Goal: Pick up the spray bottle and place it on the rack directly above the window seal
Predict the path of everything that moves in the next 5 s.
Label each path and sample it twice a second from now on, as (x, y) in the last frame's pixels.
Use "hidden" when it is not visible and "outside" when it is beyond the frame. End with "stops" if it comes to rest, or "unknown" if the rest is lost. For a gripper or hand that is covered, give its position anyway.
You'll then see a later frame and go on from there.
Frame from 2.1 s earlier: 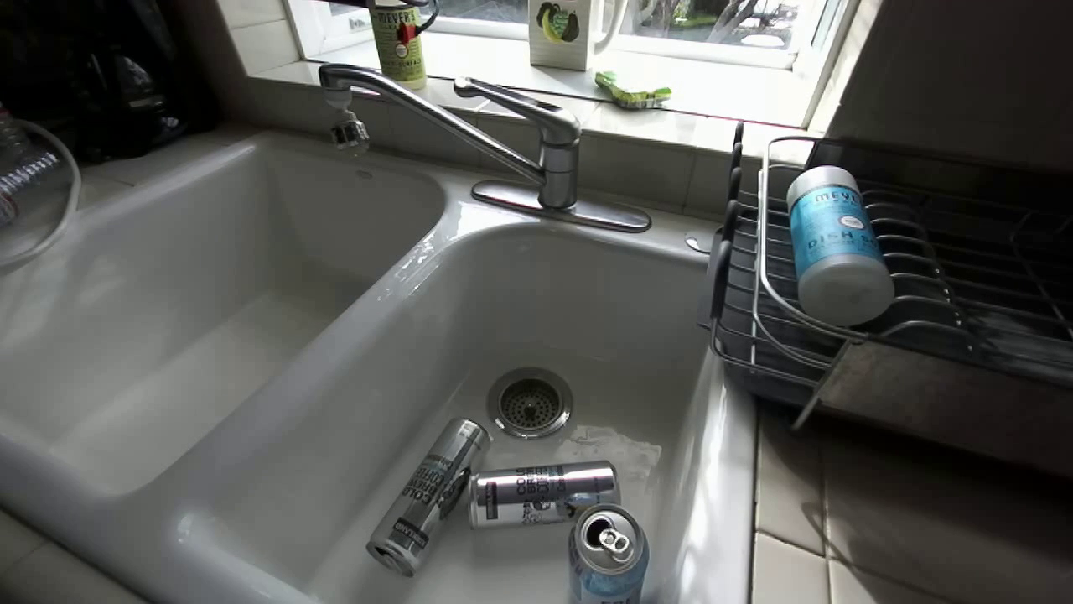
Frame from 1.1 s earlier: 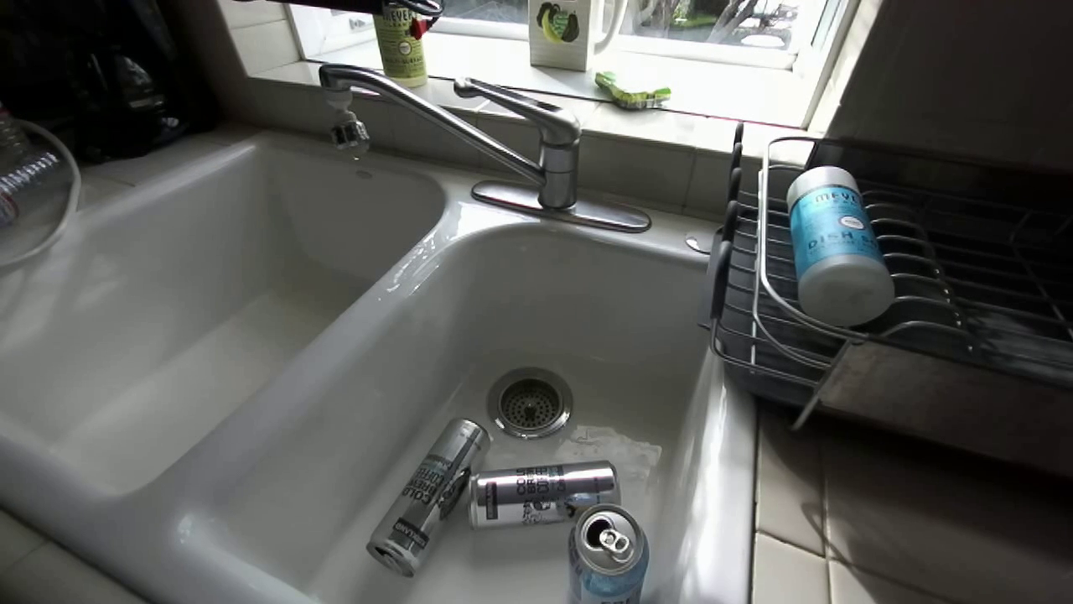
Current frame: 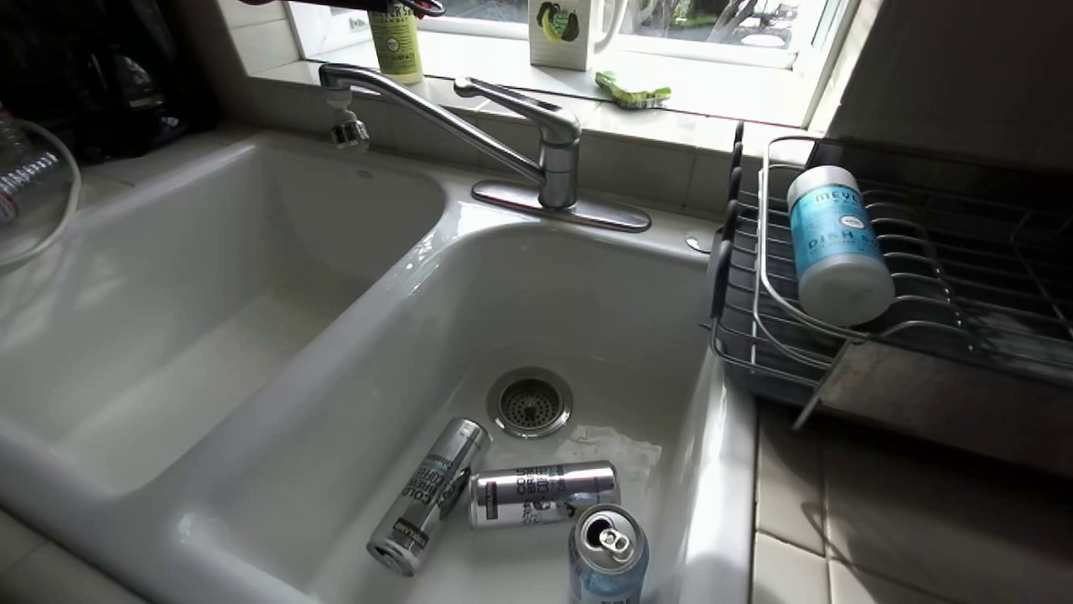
green spray bottle: (394, 29) (397, 25) (399, 23) (396, 21) (374, 15) hidden hidden hidden hidden hidden hidden

